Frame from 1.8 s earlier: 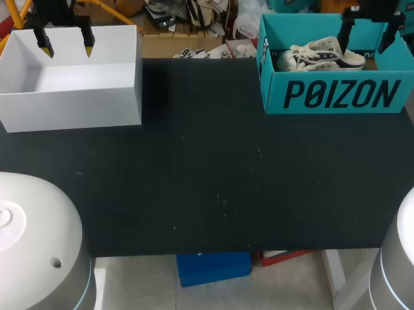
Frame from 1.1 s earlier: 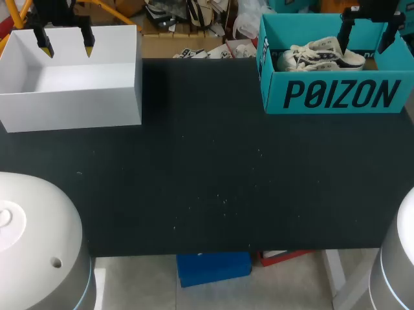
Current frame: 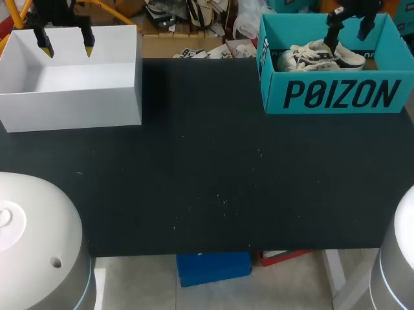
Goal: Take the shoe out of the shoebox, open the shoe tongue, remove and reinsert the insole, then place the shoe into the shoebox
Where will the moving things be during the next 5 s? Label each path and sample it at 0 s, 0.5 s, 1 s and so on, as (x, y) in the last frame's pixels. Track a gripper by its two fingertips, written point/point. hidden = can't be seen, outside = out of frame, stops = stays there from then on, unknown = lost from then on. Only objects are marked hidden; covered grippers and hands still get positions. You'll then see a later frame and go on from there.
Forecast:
black and white canvas sneaker: (323, 69) (323, 69) (323, 69) (323, 69) (323, 69) (323, 69) (323, 69) (323, 69) (330, 60) (335, 41) (308, 34)
white insole with blue underside: hidden hidden hidden hidden hidden hidden hidden hidden (341, 60) (342, 46) (315, 39)
robot's right gripper: (331, 53)/(357, 40) (334, 58)/(348, 37) (332, 56)/(341, 33) (324, 51)/(330, 32) (328, 60)/(330, 48) (328, 70)/(329, 61) (323, 77)/(324, 69) (322, 77)/(322, 75) (331, 58)/(331, 57) (346, 29)/(346, 28) (313, 16)/(313, 16)

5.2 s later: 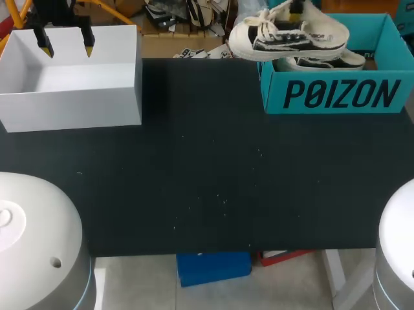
black and white canvas sneaker: (289, 36) (240, 92) (227, 120) (213, 147) (208, 158) stops
white insole with blue underside: (297, 40) (247, 96) (233, 123) (220, 149) (214, 160) stops
robot's right gripper: (292, 21)/(292, 21) (241, 79)/(241, 78) (217, 128)/(217, 128) (209, 146)/(209, 146) (210, 146)/(210, 145) (213, 144)/(215, 129) (216, 131)/(218, 106) (236, 131)/(234, 105) (238, 133)/(236, 106) (238, 136)/(237, 109) (245, 153)/(245, 126)

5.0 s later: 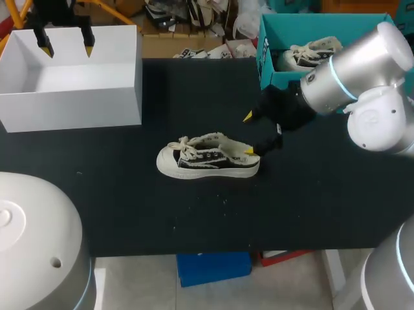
robot's left gripper: (53, 55)/(87, 55) (53, 55)/(87, 55) (53, 55)/(87, 55) (53, 55)/(87, 55) (55, 56)/(89, 57) (92, 72)/(128, 74) (95, 77)/(131, 79) (131, 99)/(167, 105) (162, 117)/(196, 126) (186, 127)/(218, 139) (203, 137)/(232, 150)
robot's right gripper: (245, 153)/(245, 126) (245, 167)/(245, 142) (243, 173)/(244, 148) (239, 175)/(240, 151) stops

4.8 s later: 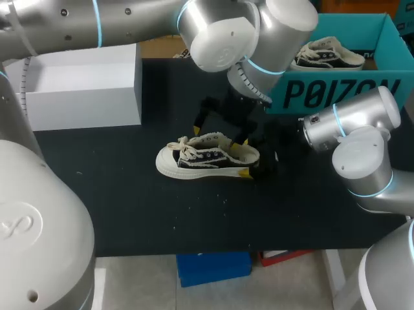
robot's left gripper: (198, 133)/(228, 146) (203, 140)/(230, 154) (202, 145)/(220, 154) (208, 144)/(209, 144) (195, 129)/(196, 129) (177, 130)/(178, 130) (155, 137)/(167, 140) (133, 140)/(159, 146) (128, 144)/(154, 150) (139, 123)/(154, 130) (163, 120)/(163, 120)

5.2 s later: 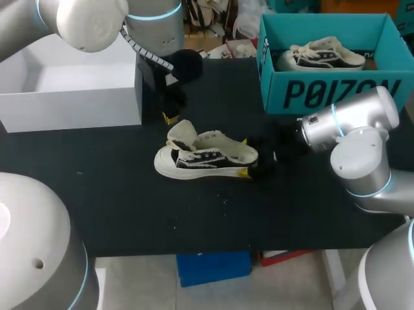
robot's left gripper: (173, 123)/(173, 123) (177, 124)/(177, 124) (201, 133)/(201, 133) (204, 140)/(204, 140) (211, 146)/(211, 146) (218, 160)/(218, 160) (220, 166)/(220, 166) (220, 165)/(220, 165) (220, 168)/(220, 168) (219, 171)/(219, 171) (219, 166)/(218, 173)

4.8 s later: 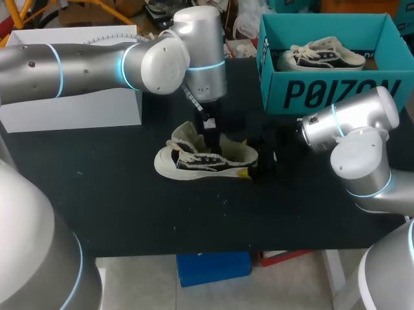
robot's left gripper: (219, 169)/(219, 172) (217, 166)/(217, 173) (211, 165)/(212, 174) (208, 166)/(209, 175) (206, 165)/(207, 173) (205, 165)/(206, 171) (206, 167)/(206, 167) (205, 165)/(205, 165) (203, 160)/(203, 160) (203, 157)/(203, 157) (217, 148)/(217, 157)

